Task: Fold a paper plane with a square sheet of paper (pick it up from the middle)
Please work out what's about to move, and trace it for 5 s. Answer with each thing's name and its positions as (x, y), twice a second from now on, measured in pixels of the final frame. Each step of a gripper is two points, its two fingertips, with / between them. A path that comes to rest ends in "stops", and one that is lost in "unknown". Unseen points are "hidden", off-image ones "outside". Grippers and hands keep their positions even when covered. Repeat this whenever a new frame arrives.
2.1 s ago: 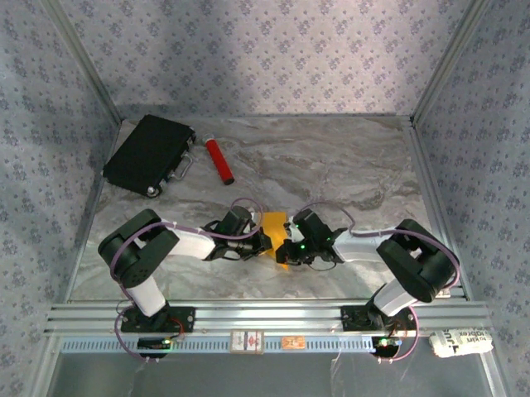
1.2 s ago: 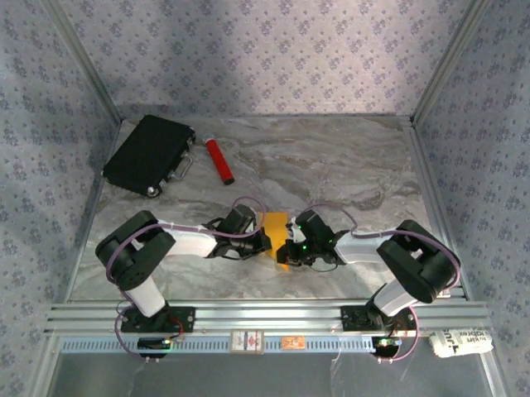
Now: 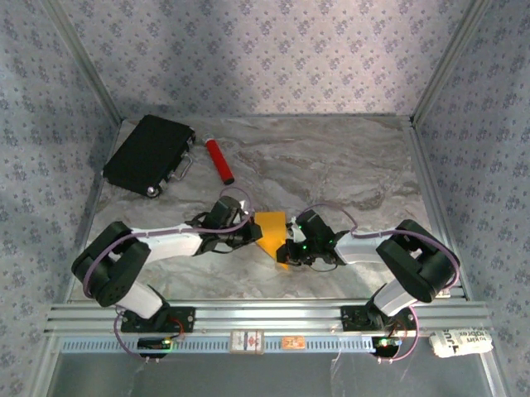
robot's left gripper: (262, 235)/(262, 235) (263, 243)/(263, 243) (263, 243)/(263, 243) (264, 243)/(264, 243) (265, 243)/(265, 243) (265, 243)/(265, 243) (265, 243)/(265, 243) (264, 242)/(264, 242) (264, 238)/(265, 237) (276, 247)/(276, 247) (266, 243)/(266, 243)
robot's right gripper: (276, 260)/(277, 260) (277, 260)/(277, 260) (266, 253)/(267, 253) (278, 261)/(279, 261) (294, 270)/(295, 270) (287, 258)/(288, 258) (289, 271)/(289, 271) (282, 256)/(283, 257) (282, 262)/(282, 262) stops

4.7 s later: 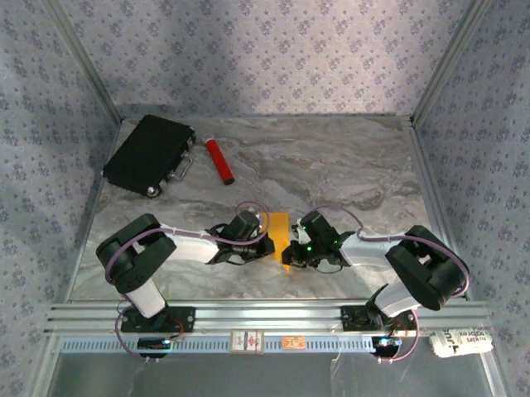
robot's left gripper: (273, 249)/(273, 249) (258, 238)/(259, 238) (253, 233)/(254, 232) (249, 233)/(255, 230) (248, 233)/(253, 230) (247, 234)/(254, 231) (247, 235)/(254, 231) (248, 235)/(254, 232) (248, 237)/(255, 233) (255, 236)/(264, 230) (260, 233)/(267, 228)
robot's right gripper: (282, 262)/(282, 262) (283, 262)/(283, 262) (283, 262)/(285, 262) (296, 243)/(305, 245) (297, 240)/(309, 243) (290, 240)/(302, 243) (284, 239)/(293, 241) (283, 241)/(290, 243) (285, 242)/(287, 242) stops

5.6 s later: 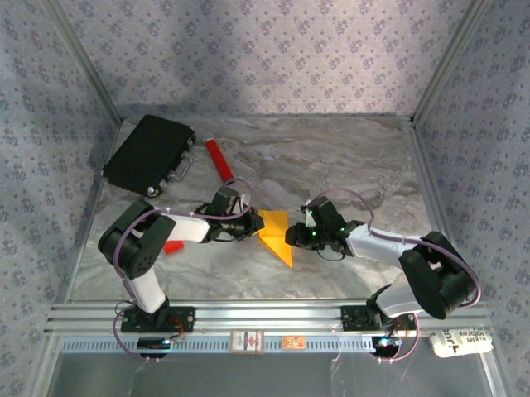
orange folded paper: (275, 234) (271, 231) (270, 230) (269, 228) (269, 228) (270, 228) (270, 228) (268, 230) (263, 231) (258, 232) (257, 232)
robot's left gripper: (265, 226)/(265, 226) (262, 222)/(262, 222) (263, 220)/(263, 220) (264, 220)/(264, 220) (264, 220)/(264, 220) (264, 220)/(264, 220) (263, 221)/(263, 221) (263, 221)/(263, 221) (256, 222)/(265, 215) (247, 221)/(257, 213) (248, 222)/(249, 221)
robot's right gripper: (286, 239)/(293, 240) (291, 238)/(302, 239) (275, 249)/(286, 241) (274, 251)/(283, 242) (274, 252)/(283, 244) (279, 250)/(284, 245) (278, 249)/(282, 245) (279, 248)/(281, 246) (278, 248)/(279, 247) (272, 248)/(273, 247) (269, 246)/(270, 246)

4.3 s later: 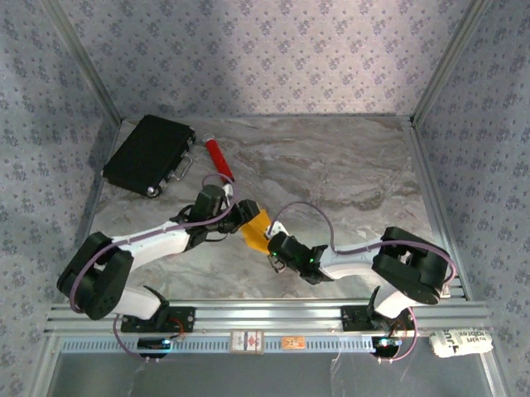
robot's left gripper: (249, 219)/(259, 211) (247, 221)/(252, 217) (250, 223)/(251, 223) (259, 227)/(259, 227) stops

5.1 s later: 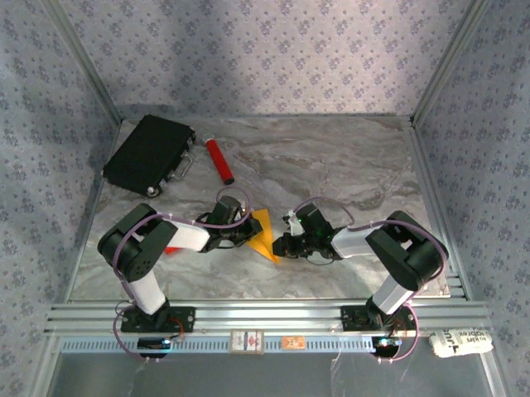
robot's right gripper: (271, 252)/(272, 252) (273, 255)/(274, 255) (275, 258)/(275, 258) (275, 260)/(277, 261) (276, 263)/(278, 263) (278, 264)/(279, 264) (279, 265)/(280, 265) (280, 266)/(281, 266) (287, 268)/(289, 268) (265, 248)/(265, 248) (268, 256)/(268, 256)

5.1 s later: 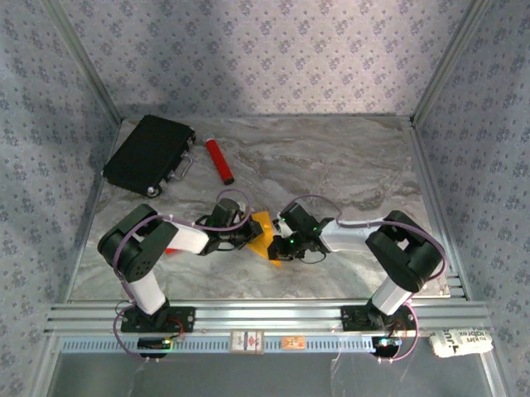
robot's right gripper: (269, 258)/(269, 258) (275, 262)/(275, 262) (283, 268)/(283, 268) (271, 244)/(272, 244) (264, 250)/(265, 250) (268, 254)/(268, 254) stops

